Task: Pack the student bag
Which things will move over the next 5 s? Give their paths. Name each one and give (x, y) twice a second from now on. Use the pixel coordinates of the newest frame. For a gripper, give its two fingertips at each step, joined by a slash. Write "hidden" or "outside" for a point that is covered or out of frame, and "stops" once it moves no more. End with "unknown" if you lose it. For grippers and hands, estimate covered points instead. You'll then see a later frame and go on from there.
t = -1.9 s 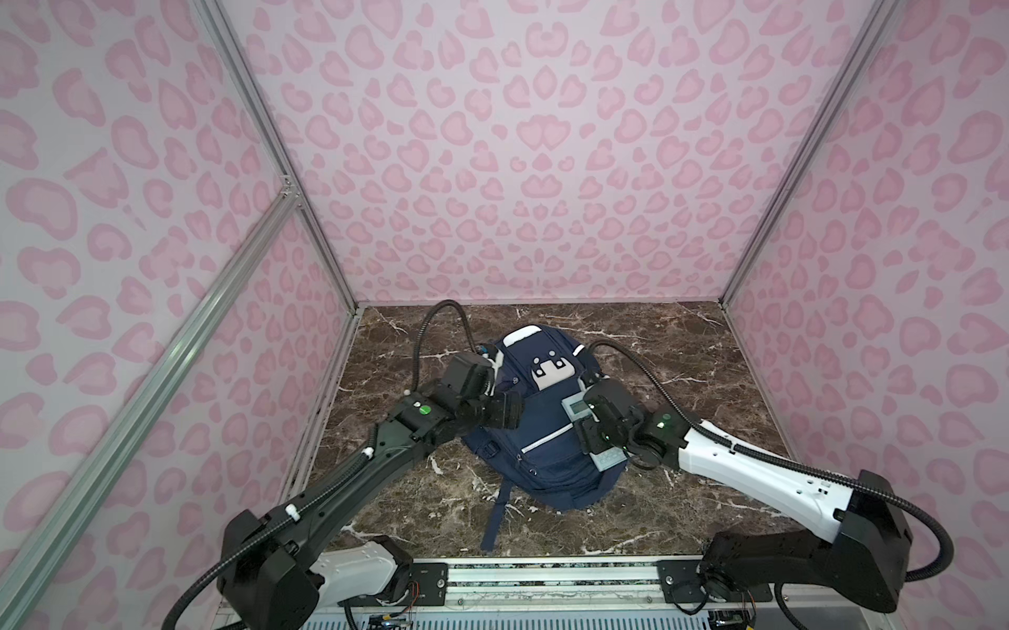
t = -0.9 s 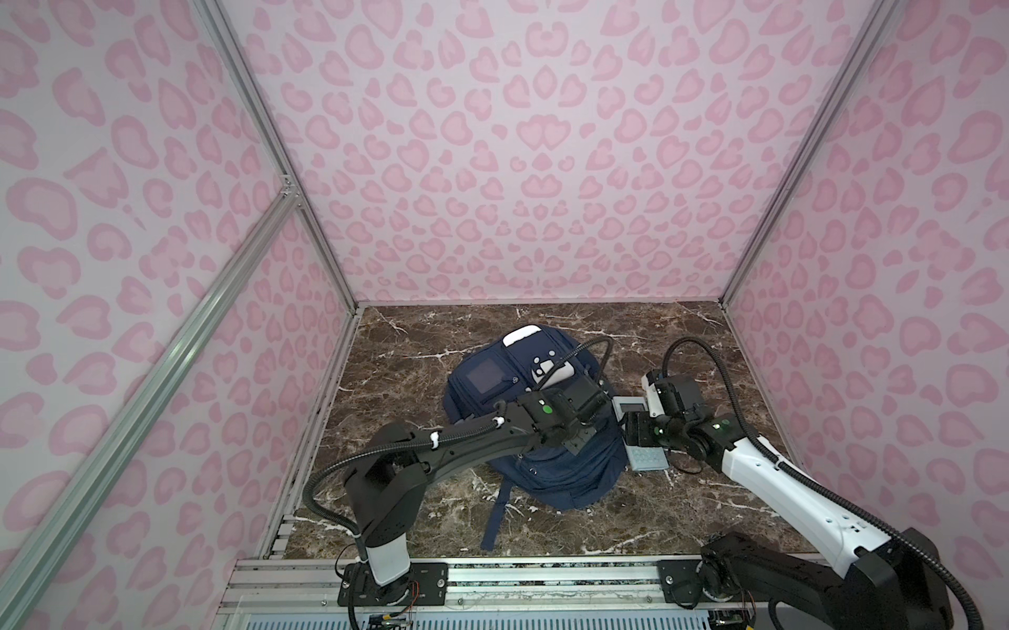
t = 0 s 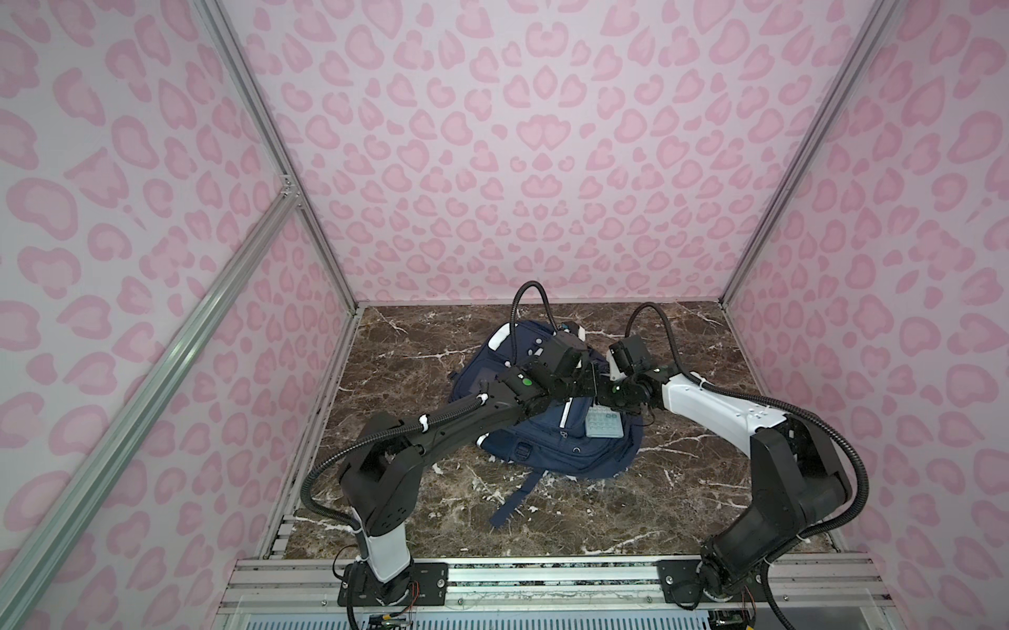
light grey-blue calculator: (604, 409) (607, 425) (600, 422) (593, 419) (584, 419) hidden hidden hidden hidden hidden hidden
robot's left gripper: (601, 377)/(602, 377) (608, 387)/(609, 387) (600, 381)/(601, 381) (602, 379)/(603, 379) (603, 379)/(604, 379) (603, 379)/(605, 378) (605, 375)/(609, 375) (553, 407)/(571, 405) (540, 433)/(559, 430) (546, 433)/(555, 431) (550, 433)/(553, 433)
robot's right gripper: (577, 396)/(608, 403) (590, 412)/(608, 418) (572, 400)/(577, 402) (603, 401)/(606, 404) (585, 389)/(587, 392) (581, 408)/(598, 415) (577, 419)/(580, 420) (596, 433)/(604, 434) (584, 464)/(592, 462) (557, 455)/(570, 453) (561, 452)/(567, 452)

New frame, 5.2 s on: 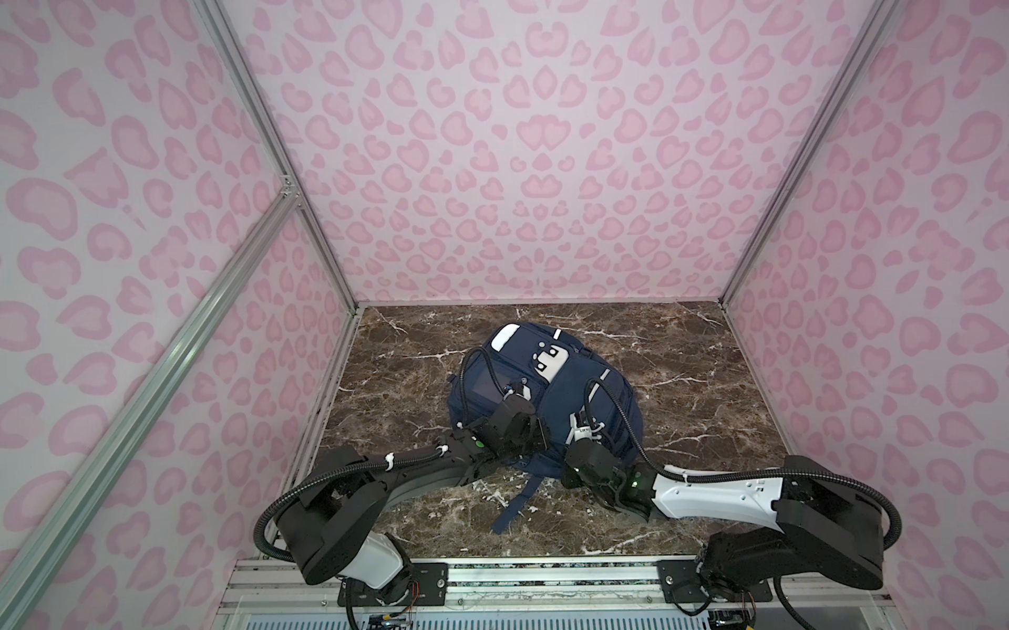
navy blue backpack: (545, 405) (545, 403) (544, 403) (534, 392) (527, 391) (524, 395) (526, 401) (540, 396) stops
robot's left gripper: (550, 433)/(551, 433) (544, 432)/(545, 432) (538, 429)/(539, 429) (504, 402)/(505, 402) (509, 445)/(529, 438) (518, 441)/(520, 440) (488, 434)/(489, 433) (474, 403)/(494, 399) (515, 428)/(520, 427) (543, 446)/(544, 446) (516, 425)/(554, 425)
robot's right gripper: (564, 452)/(565, 452) (590, 456)/(591, 456) (600, 442)/(601, 442) (563, 447)/(563, 447) (543, 456)/(543, 456) (572, 439)/(572, 439) (587, 435)/(587, 435) (555, 460)/(555, 460) (562, 456)/(562, 456) (597, 426)/(598, 426) (606, 401)/(646, 397)

